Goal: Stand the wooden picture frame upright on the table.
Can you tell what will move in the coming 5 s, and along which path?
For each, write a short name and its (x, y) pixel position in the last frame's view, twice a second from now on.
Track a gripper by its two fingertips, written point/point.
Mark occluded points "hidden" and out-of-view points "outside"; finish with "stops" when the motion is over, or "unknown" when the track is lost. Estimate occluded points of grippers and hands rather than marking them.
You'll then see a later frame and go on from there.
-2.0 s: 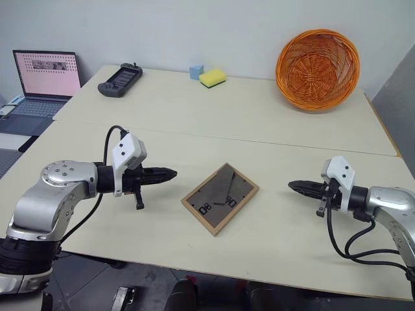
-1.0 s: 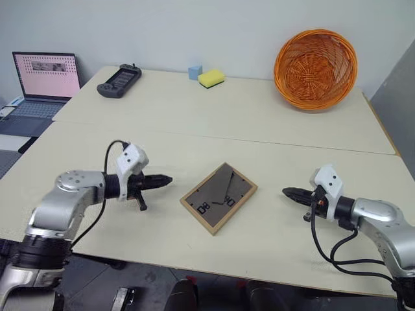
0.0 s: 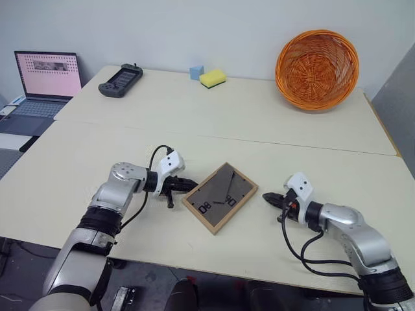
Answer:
left gripper: (198, 186)/(198, 185) (201, 186)/(201, 185) (193, 190)/(193, 189) (180, 190)/(180, 189) (200, 194)/(200, 194) (199, 201)/(198, 203) (205, 200)/(201, 203) (209, 200)/(204, 206) (213, 200)/(207, 208) (217, 200)/(210, 209) (217, 200)/(210, 209)
right gripper: (262, 195)/(262, 196) (255, 188)/(255, 189) (252, 183)/(252, 185) (254, 181)/(254, 182) (272, 195)/(272, 196) (272, 196)/(272, 198) (272, 196)/(272, 198) (261, 195)/(261, 197) (250, 194)/(250, 196) (242, 194)/(242, 195) (236, 189)/(236, 190)

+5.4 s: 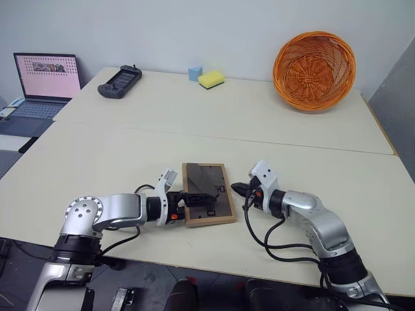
wooden picture frame: (209, 194) (211, 191) (210, 189) (213, 159) (219, 141) (220, 139) (221, 139) (218, 134) (216, 125) (204, 137) (210, 148)
left gripper: (217, 200)/(210, 209) (214, 201)/(211, 207) (210, 201)/(209, 204) (212, 176)/(210, 176) (214, 162)/(212, 161) (213, 160)/(212, 159) (215, 161)/(214, 159) (214, 155)/(213, 154) (212, 146)/(211, 146) (202, 155)/(201, 156) (208, 165)/(206, 166)
right gripper: (231, 185)/(231, 187) (233, 185)/(233, 186) (249, 183)/(249, 185) (252, 146)/(244, 156) (235, 121)/(225, 135) (226, 123)/(217, 135) (227, 123)/(217, 135) (232, 130)/(221, 143) (244, 141)/(235, 154) (265, 129)/(256, 152) (254, 125)/(247, 151)

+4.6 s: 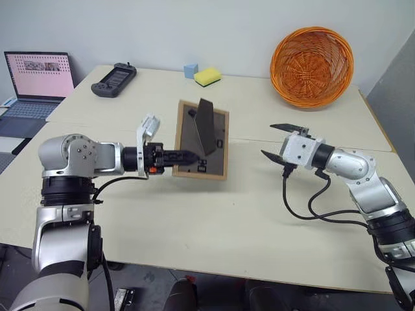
wooden picture frame: (202, 141) (213, 150) (220, 154) (227, 157) (225, 159) (224, 162) (222, 165) (228, 151) (229, 148) (231, 145) (227, 153)
left gripper: (200, 157)/(198, 159) (209, 167)/(207, 168) (216, 170)/(214, 171) (222, 172)/(220, 174) (221, 173)/(218, 175) (219, 175)/(217, 178) (216, 172)/(210, 178) (188, 171)/(183, 157) (185, 173)/(178, 155) (182, 174)/(173, 153) (179, 173)/(169, 149)
right gripper: (270, 126)/(261, 150) (250, 124)/(243, 152) (245, 127)/(241, 149) (240, 136)/(241, 150) (239, 140)/(240, 151) (238, 143)/(239, 152) (237, 147)/(239, 156) (244, 138)/(244, 150) (241, 148)/(238, 156) (237, 158)/(231, 162) (233, 173)/(226, 176)

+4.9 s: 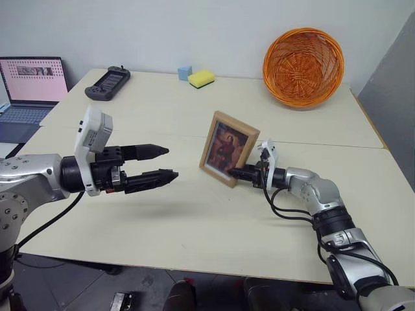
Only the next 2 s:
wooden picture frame: (229, 149) (217, 168) (215, 171) stops
right gripper: (235, 170)/(227, 172) (226, 187)/(220, 192) (224, 185)/(217, 196) (232, 182)/(225, 197) (241, 178)/(235, 191)

